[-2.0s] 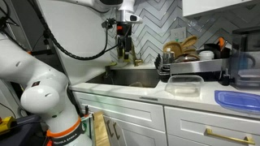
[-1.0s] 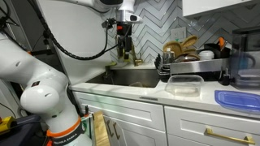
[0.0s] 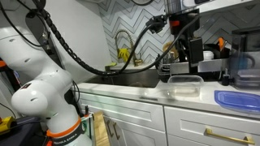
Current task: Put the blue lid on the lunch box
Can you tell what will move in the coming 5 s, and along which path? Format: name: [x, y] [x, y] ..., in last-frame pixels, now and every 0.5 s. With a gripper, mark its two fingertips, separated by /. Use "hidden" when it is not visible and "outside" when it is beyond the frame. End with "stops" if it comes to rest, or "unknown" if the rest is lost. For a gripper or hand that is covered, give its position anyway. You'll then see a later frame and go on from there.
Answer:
blue plastic lid: [240, 101] [240, 101] [240, 101] [240, 101] [240, 101] [240, 101] [240, 101] [240, 100] [239, 100] [238, 99] [235, 94]
gripper: [194, 73]/[183, 63] [196, 73]/[185, 62] [219, 88]/[200, 73] [228, 93]/[207, 77] [242, 105]/[222, 85] [258, 117]/[240, 94] [256, 118]/[244, 98] [255, 119]/[246, 100] [253, 117]/[249, 106] [251, 111]/[251, 109] [250, 104]/[250, 103]

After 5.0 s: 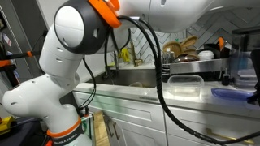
blue plastic lid: [235, 94] [231, 84] [209, 76] [194, 74] [188, 74] [189, 77] stops
gripper: [250, 104]/[250, 103] [251, 92]/[250, 90] [223, 81]/[222, 80] [195, 77]/[195, 75] [196, 76]/[195, 74] [195, 81]/[194, 80] [195, 84]/[195, 83] [193, 80]/[193, 79] [188, 79]/[188, 78] [193, 83]/[193, 82] [193, 82]/[193, 81]

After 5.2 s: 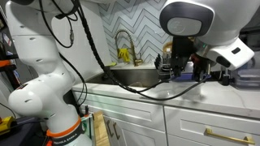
gripper: [194, 80]/[193, 79] [194, 77]/[193, 76] [189, 78]/[189, 76] [188, 80]/[188, 79] [189, 82]/[189, 81] [189, 84]/[189, 79] [190, 88]/[190, 74] [191, 87]/[190, 70] [196, 89]/[192, 71] [202, 92]/[196, 74] [201, 89]/[196, 75]

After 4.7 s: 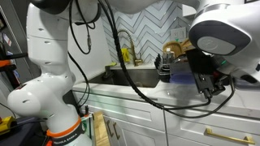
blue plastic lid: [188, 79] [188, 78] [188, 75] [184, 63] [180, 52] [177, 41] [180, 40] [182, 39] [185, 39] [185, 44] [185, 47]
clear plastic lunch box: [186, 85] [187, 84] [187, 82] [184, 70] [181, 59] [179, 48] [182, 47] [184, 46] [187, 46] [187, 50] [187, 52]
gripper: [203, 91]/[196, 74] [199, 87]/[196, 78] [199, 84]/[198, 81] [198, 80]/[197, 77] [192, 65]/[190, 62] [190, 42]/[189, 39] [191, 41]/[189, 38] [198, 35]/[196, 33] [198, 37]/[197, 35] [199, 43]/[197, 41] [195, 44]/[194, 42]

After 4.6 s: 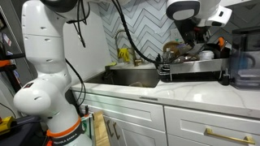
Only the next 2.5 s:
gripper: [198, 44]/[197, 42] [195, 44]/[193, 41] [197, 44]/[190, 35] [185, 37]/[174, 27] [187, 24]/[171, 16] [189, 4]/outside

